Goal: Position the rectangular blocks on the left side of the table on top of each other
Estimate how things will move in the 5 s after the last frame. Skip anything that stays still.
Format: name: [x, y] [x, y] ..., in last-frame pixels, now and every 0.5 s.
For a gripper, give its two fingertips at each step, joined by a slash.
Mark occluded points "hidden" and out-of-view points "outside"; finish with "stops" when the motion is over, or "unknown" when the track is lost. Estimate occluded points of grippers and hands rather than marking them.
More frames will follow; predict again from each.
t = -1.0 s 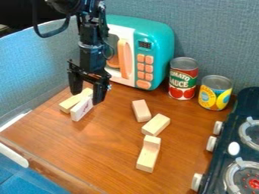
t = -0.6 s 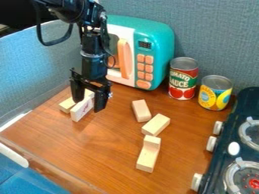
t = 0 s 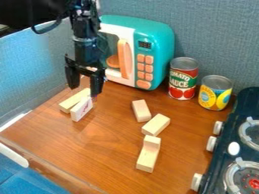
wooden block with red print: [82, 109] [82, 109] [82, 109] [80, 101] [76, 89] [71, 81] [70, 92] [68, 95] stops
black robot gripper: [74, 88]/[95, 96] [71, 97]/[92, 104] [73, 106]/[91, 111] [73, 101]/[86, 105] [69, 88]/[79, 92] [64, 81]/[73, 84] [63, 93]/[72, 96] [61, 94]/[70, 98] [58, 94]/[71, 97] [58, 89]/[77, 93] [62, 80]/[82, 85]

